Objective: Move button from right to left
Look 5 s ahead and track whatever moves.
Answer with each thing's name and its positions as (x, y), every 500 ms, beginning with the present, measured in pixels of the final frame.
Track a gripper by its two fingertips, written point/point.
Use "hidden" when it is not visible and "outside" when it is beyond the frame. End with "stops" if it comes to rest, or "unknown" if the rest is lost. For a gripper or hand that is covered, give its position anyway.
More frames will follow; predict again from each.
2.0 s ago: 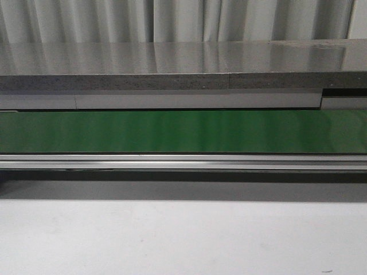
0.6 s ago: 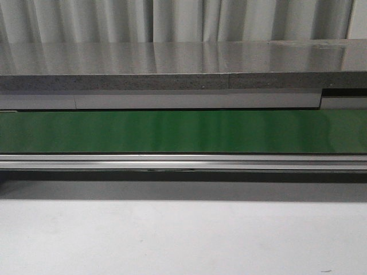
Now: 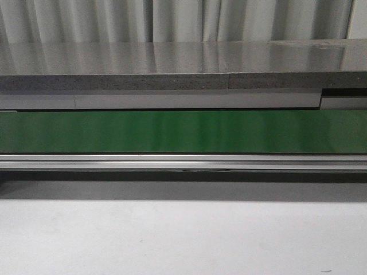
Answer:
yellow-capped push button: hidden hidden (366, 113) (358, 117) (339, 120) (315, 121) (288, 121) (260, 121) (233, 121) (207, 121) (182, 121)

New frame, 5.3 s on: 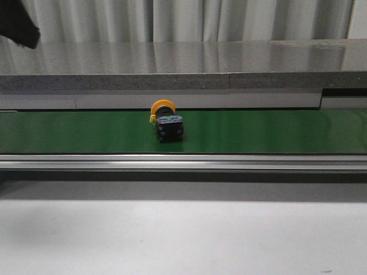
yellow-capped push button: (167, 121) (140, 121) (114, 121) (93, 121) hidden hidden hidden hidden hidden hidden hidden
black gripper: (0, 54)/(35, 47) (25, 79)/(67, 71) (49, 103)/(99, 95) (69, 122)/(124, 115) outside outside outside outside outside outside outside

